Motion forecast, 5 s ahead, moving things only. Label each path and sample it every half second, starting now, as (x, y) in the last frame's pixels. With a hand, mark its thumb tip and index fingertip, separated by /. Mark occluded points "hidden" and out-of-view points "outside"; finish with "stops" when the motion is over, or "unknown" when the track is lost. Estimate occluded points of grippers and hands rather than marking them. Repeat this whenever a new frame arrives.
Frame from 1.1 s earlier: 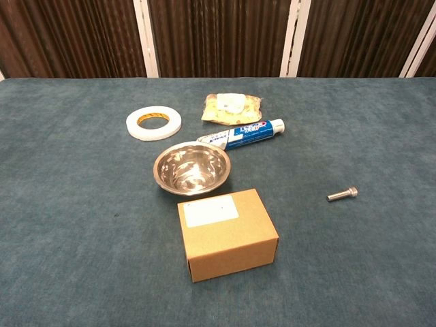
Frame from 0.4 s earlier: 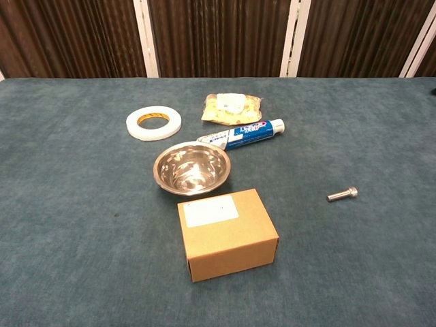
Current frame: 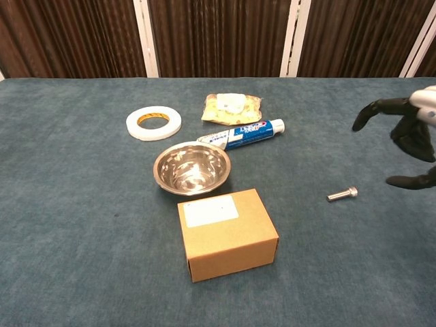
silver metal bolt: (343, 194) (343, 194) (343, 194) (343, 194) (342, 194) (340, 192) (338, 188) (338, 185) (340, 189) stops
five-fingered robot hand: (388, 181)/(354, 129) (357, 190)/(340, 173) (343, 200)/(327, 184) (339, 201)/(324, 187) (333, 202)/(324, 191) (330, 199)/(325, 191) (331, 192)/(327, 185) (336, 184)/(334, 178) (340, 185)/(338, 179) (342, 187)/(335, 179) (358, 192)/(338, 162)

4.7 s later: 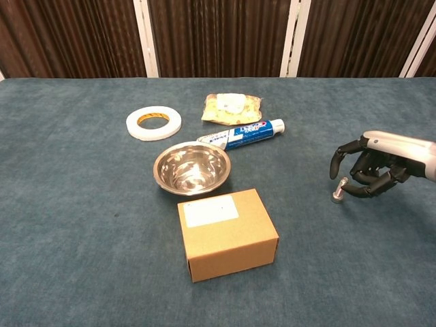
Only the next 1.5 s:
five-fingered robot hand: (343, 187)/(332, 177) (368, 195)/(342, 152) outside outside

